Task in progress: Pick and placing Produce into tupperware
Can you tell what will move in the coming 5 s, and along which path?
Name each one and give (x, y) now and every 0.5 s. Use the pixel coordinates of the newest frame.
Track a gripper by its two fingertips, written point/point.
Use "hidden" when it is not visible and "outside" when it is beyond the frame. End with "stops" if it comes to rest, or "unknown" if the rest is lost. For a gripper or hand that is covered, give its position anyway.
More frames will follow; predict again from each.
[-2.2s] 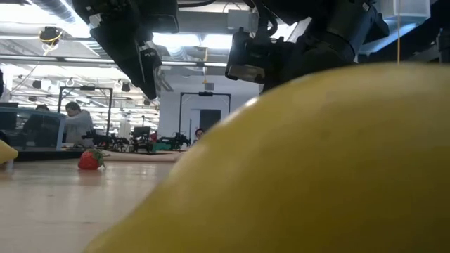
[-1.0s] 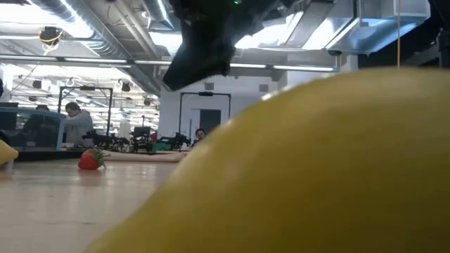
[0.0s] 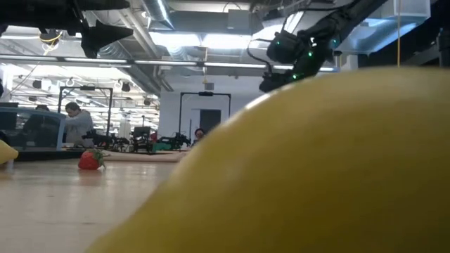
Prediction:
red strawberry: (91, 160) (91, 160) (91, 160) (91, 160) (91, 160) (91, 160) (92, 160) (92, 160) (93, 160) (144, 115) (201, 57)
robot's left gripper: (133, 31)/(129, 7) (133, 33)/(130, 10) (133, 33)/(130, 10) (133, 29)/(124, 3) (130, 88)/(121, 79) (105, 135)/(84, 138) (98, 158)/(77, 166) (97, 166)/(82, 172) (98, 167)/(89, 170) (125, 149)/(118, 151) (206, 65)/(205, 66)
robot's right gripper: (266, 127)/(270, 128) (273, 134)/(279, 135) (265, 124)/(275, 128) (247, 39)/(249, 58) (250, 60)/(254, 79) (249, 66)/(252, 84) (248, 65)/(252, 83) (249, 65)/(252, 83) (249, 66)/(253, 84) (246, 65)/(257, 88) (231, 37)/(238, 63)

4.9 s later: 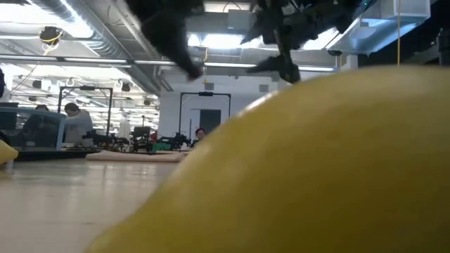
red strawberry: (195, 70) (219, 18) (220, 17) (229, 8) (233, 3) (233, 2) (233, 2) (233, 2) (240, 32) hidden hidden
robot's left gripper: (196, 78)/(196, 79) (223, 22)/(224, 21) (221, 25)/(222, 24) (232, 11)/(234, 9) (237, 2)/(239, 1) (237, 3)/(239, 1) (238, 1)/outside (238, 2)/outside (226, 20)/(229, 12) (172, 61)/(175, 52) (153, 64)/(155, 55)
robot's right gripper: (236, 47)/(244, 72) (226, 20)/(231, 48) outside/(227, 38) outside/(224, 27) outside/(223, 22) outside/(223, 13) outside/(223, 8) outside/(223, 9) (229, 31)/(232, 48) (271, 108)/(280, 114) (279, 139)/(290, 142)

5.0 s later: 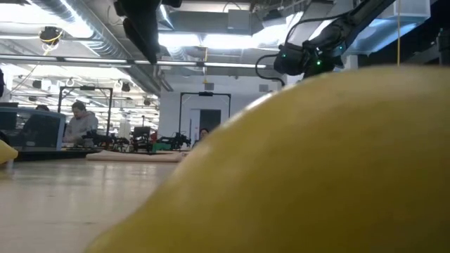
yellow lemon: (2, 153) (2, 153) (2, 153) (2, 153) (2, 153) (2, 153) (7, 149) (34, 129) (146, 51) (173, 23) (179, 15)
robot's left gripper: (153, 64)/(155, 55) (150, 64)/(151, 55) (89, 75)/(91, 78) (18, 131)/(23, 135) outside outside outside (33, 148)/(25, 145) (157, 69)/(156, 58) (184, 41)/(183, 32) (194, 27)/(195, 16)
robot's right gripper: (279, 139)/(290, 142) (271, 134)/(284, 140) (232, 70)/(241, 86) (219, 46)/(227, 65) (219, 46)/(227, 65) (219, 46)/(227, 66) (219, 46)/(227, 65) (234, 64)/(246, 83) (220, 41)/(228, 65) outside/(212, 38) outside/(198, 2)

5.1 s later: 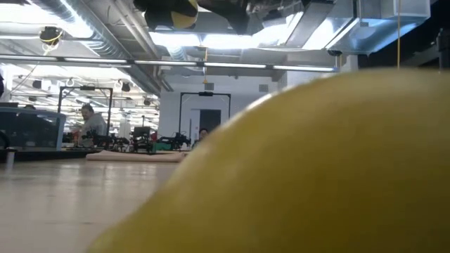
yellow lemon: (181, 13) (183, 11) (193, 0) hidden hidden hidden hidden hidden hidden hidden hidden
robot's left gripper: (194, 27)/(195, 16) (197, 22)/(198, 13) (207, 1)/outside outside outside outside outside outside outside (184, 43)/(185, 34) (167, 59)/(169, 49)
robot's right gripper: outside/(198, 2) outside/(201, 27) outside/(198, 21) outside/(193, 4) outside outside outside outside outside (204, 21)/(210, 44) (271, 108)/(283, 112)

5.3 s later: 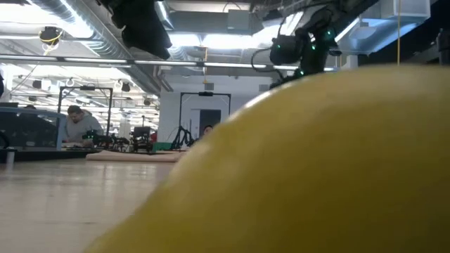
red strawberry: hidden hidden hidden hidden hidden hidden hidden hidden (18, 117) (107, 27) (145, 5)
robot's left gripper: (167, 59)/(169, 48) (167, 58)/(168, 47) (125, 65)/(115, 45) (59, 103)/(35, 91) outside outside outside outside outside (122, 30)/(122, 23) (144, 20)/(145, 13)
robot's right gripper: (287, 128)/(300, 130) (280, 130)/(297, 133) (234, 61)/(243, 81) (214, 14)/(215, 39) (207, 42)/(212, 64) (210, 62)/(215, 83) (210, 62)/(215, 82) (211, 62)/(215, 82) (206, 62)/(224, 91) (167, 4)/(188, 53) outside/(170, 30)

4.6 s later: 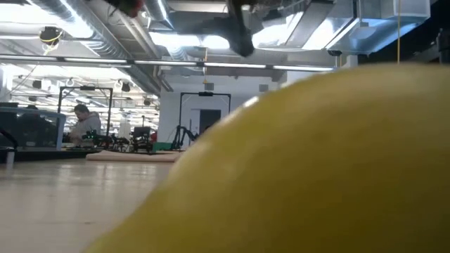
red strawberry: (129, 5) (149, 5) (171, 2) (176, 5) (179, 12) hidden hidden hidden hidden hidden hidden
robot's left gripper: (132, 18)/(132, 11) (150, 19)/(150, 13) (175, 14)/(177, 8) (179, 17)/(181, 12) (178, 19)/(179, 13) (176, 21)/(178, 13) (176, 20)/(177, 15) (176, 19)/(177, 15) (171, 19)/(171, 17) (129, 18)/(126, 12) (121, 14)/(116, 2)
robot's right gripper: outside/(175, 35) outside/(171, 32) outside/(173, 36) (161, 3)/(167, 21) (162, 7)/(167, 20) (204, 84)/(210, 91) (252, 114)/(257, 116) (273, 124)/(279, 125) (265, 118)/(273, 121) (232, 58)/(236, 68) outside/(224, 5)

